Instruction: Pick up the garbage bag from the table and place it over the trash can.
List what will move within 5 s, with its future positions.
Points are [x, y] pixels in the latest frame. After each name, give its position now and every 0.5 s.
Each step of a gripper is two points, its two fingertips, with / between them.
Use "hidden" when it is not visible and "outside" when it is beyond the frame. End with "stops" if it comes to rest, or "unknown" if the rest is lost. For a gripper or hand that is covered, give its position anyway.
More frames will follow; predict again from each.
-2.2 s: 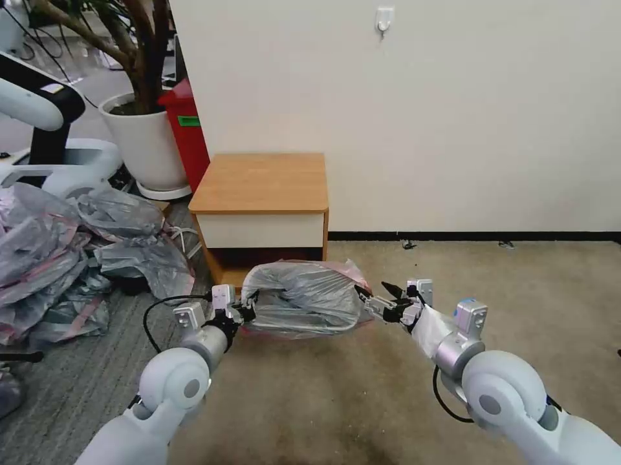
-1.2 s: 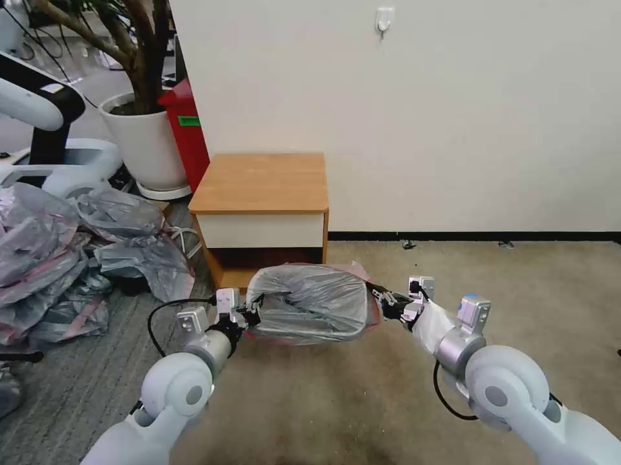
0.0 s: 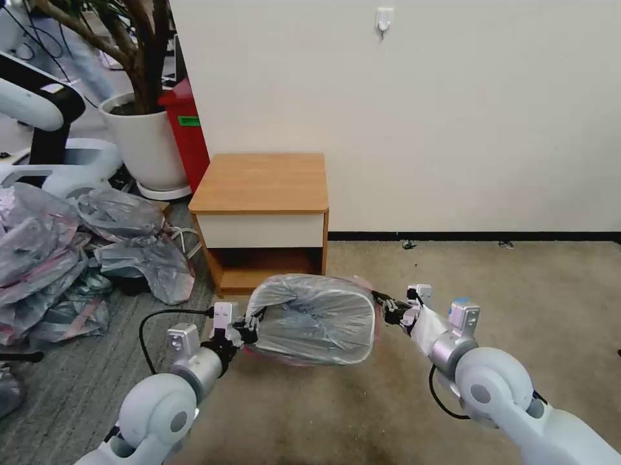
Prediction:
robot's left gripper: [264, 308]/[265, 308] [270, 301]/[271, 301] [273, 301]/[275, 300] [274, 305]/[276, 305] [270, 308]/[272, 308] [268, 310]/[270, 309] [266, 310]/[267, 310] [265, 312]/[266, 312] [260, 309]/[261, 309] [253, 300]/[254, 300] [256, 297]/[258, 297]
robot's right gripper: [375, 293]/[375, 293] [372, 301]/[372, 301] [369, 304]/[369, 304] [371, 302]/[370, 302] [382, 297]/[370, 296] [398, 292]/[367, 289] [401, 289]/[366, 287] [403, 286]/[369, 283] [422, 263]/[386, 262] [405, 255]/[369, 267] [366, 270]/[354, 279]

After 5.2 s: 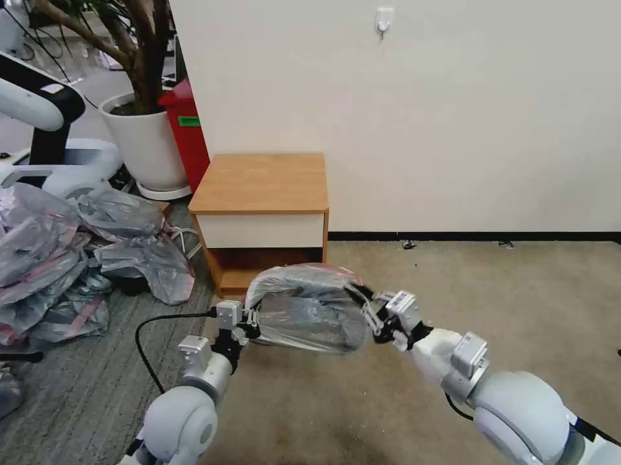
gray plastic garbage bag: [308, 308] [319, 317] [330, 325] [342, 326] [352, 326] [358, 326] [361, 327] [364, 327] stops
white trash can: [307, 310] [318, 319] [329, 326] [341, 327] [351, 327] [357, 327] [360, 328] [363, 328] stops
robot's left gripper: [260, 296]/[261, 296] [279, 298]/[281, 299] [286, 302]/[287, 303] [296, 301]/[297, 301] [308, 299]/[309, 299] [312, 301]/[313, 301] [314, 304]/[315, 304] [315, 306]/[317, 306] stops
robot's right gripper: [348, 287]/[344, 290] [333, 330]/[333, 330] [339, 326]/[339, 326] [337, 323]/[337, 324] [347, 326]/[347, 326] [349, 324]/[349, 324] [352, 323]/[352, 324] stops

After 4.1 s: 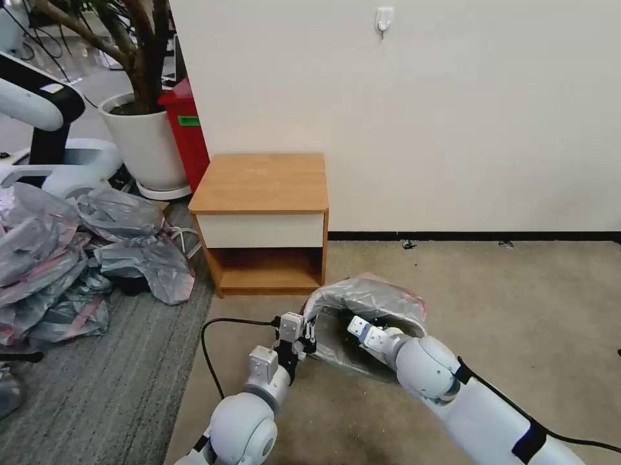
gray plastic garbage bag: [365, 327] [366, 329] [367, 330] [354, 327] [340, 323] [328, 323] [313, 340] [310, 348] stops
white trash can: [364, 327] [365, 329] [366, 330] [353, 327] [339, 323] [327, 324] [314, 344] [311, 353] [313, 353] stops
robot's left gripper: [315, 308]/[316, 309] [315, 309]/[317, 310] [316, 311]/[317, 311] [305, 309]/[306, 309] [294, 315]/[295, 315] [279, 330]/[280, 329] [268, 343]/[269, 343] [266, 353]/[267, 352] [257, 356]/[268, 354] [252, 354]/[277, 349] [249, 343]/[273, 340]
robot's right gripper: [355, 326]/[355, 326] [355, 326]/[355, 326] [355, 327]/[355, 327] [352, 326]/[352, 327] [355, 308]/[355, 308] [385, 245]/[385, 246] [428, 229]/[406, 237] [445, 235]/[397, 250] [448, 235]/[399, 251] [444, 236]/[400, 250] [451, 234]/[406, 246]

